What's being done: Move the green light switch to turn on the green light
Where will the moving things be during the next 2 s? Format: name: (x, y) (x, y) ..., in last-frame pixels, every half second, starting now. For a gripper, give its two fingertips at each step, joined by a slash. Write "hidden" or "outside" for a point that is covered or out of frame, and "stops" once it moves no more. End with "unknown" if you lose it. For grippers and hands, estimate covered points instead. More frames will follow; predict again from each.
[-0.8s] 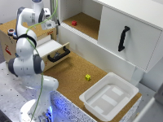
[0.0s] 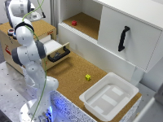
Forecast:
gripper: (30, 21)/(21, 24) (30, 22)/(20, 25) (28, 23)/(20, 26) (25, 26)/(16, 29) (20, 28)/(15, 30)

